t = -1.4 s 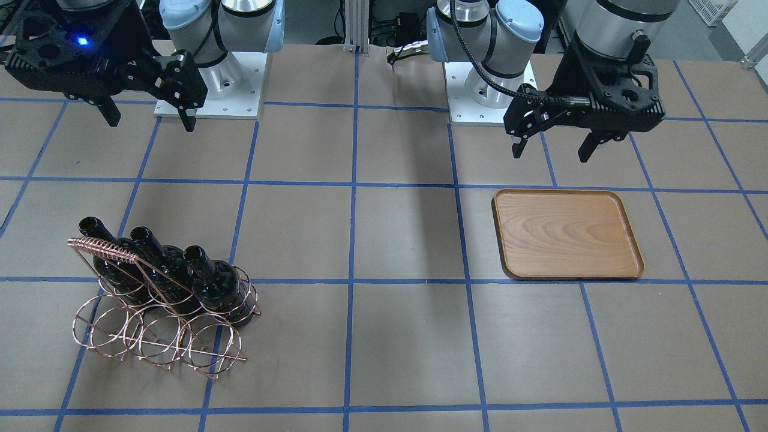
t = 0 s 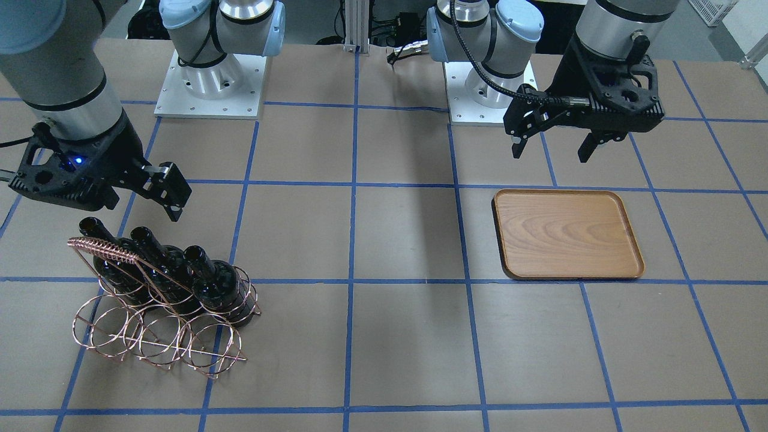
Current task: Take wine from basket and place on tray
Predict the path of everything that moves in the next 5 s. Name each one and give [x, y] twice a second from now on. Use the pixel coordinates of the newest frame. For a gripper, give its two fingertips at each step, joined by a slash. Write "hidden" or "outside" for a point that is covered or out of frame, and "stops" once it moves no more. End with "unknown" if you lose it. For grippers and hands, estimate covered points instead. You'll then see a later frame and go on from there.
dark wine bottle: [169, 270] [169, 270] [169, 270] [169, 270] [169, 270] [169, 270] [182, 257] [216, 224] [249, 191] [286, 174] [330, 191]
robot's right gripper: [176, 218]/[117, 207] [177, 241]/[121, 228] [164, 249]/[113, 236] [166, 252]/[119, 240] [165, 254]/[129, 244] [160, 253]/[139, 248] [153, 252]/[133, 248] [133, 199]/[110, 194] [165, 130]/[142, 124] [309, 138]/[288, 133] [380, 169]/[362, 165]

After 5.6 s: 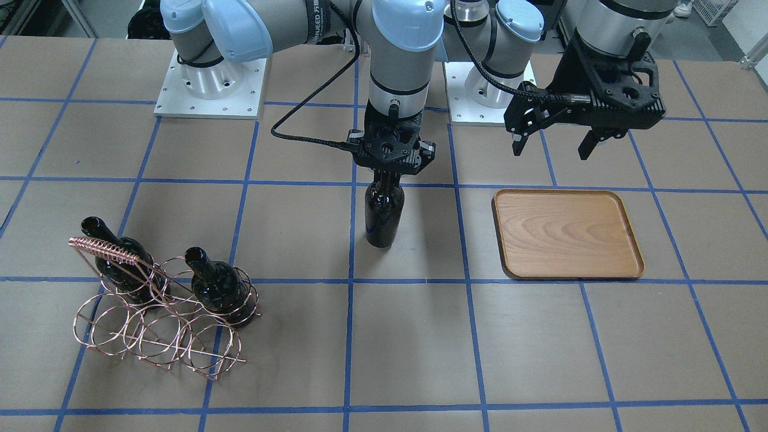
dark wine bottle: [384, 210] [384, 210] [384, 210] [384, 210] [384, 210] [398, 212] [416, 214] [434, 216] [534, 212] [558, 209] [572, 208]
robot's left gripper: [579, 155]/[519, 152] [579, 155]/[519, 152] [578, 156]/[518, 154] [537, 166]/[479, 169] [433, 175]/[380, 180] [415, 179]/[367, 181] [395, 181]/[375, 180] [441, 183]/[423, 182] [579, 175]/[559, 173] [627, 165]/[609, 163] [630, 167]/[613, 164]
robot's right gripper: [394, 183]/[377, 180] [398, 187]/[375, 183] [380, 181]/[327, 177] [268, 166]/[204, 168] [229, 148]/[164, 147] [231, 144]/[167, 143] stops

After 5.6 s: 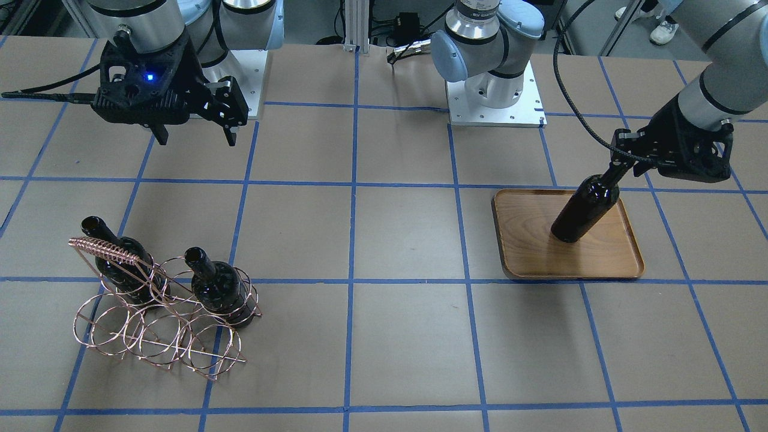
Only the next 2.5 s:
robot's left gripper: [632, 171]/[613, 169] [651, 170]/[610, 166] [650, 150]/[599, 152] [565, 149]/[505, 154] [554, 170]/[491, 172] [552, 172]/[489, 173]
robot's right gripper: [232, 144]/[169, 143] [233, 144]/[170, 143] [233, 144]/[170, 143] [233, 145]/[170, 143] [232, 145]/[169, 144] [228, 159]/[162, 159]

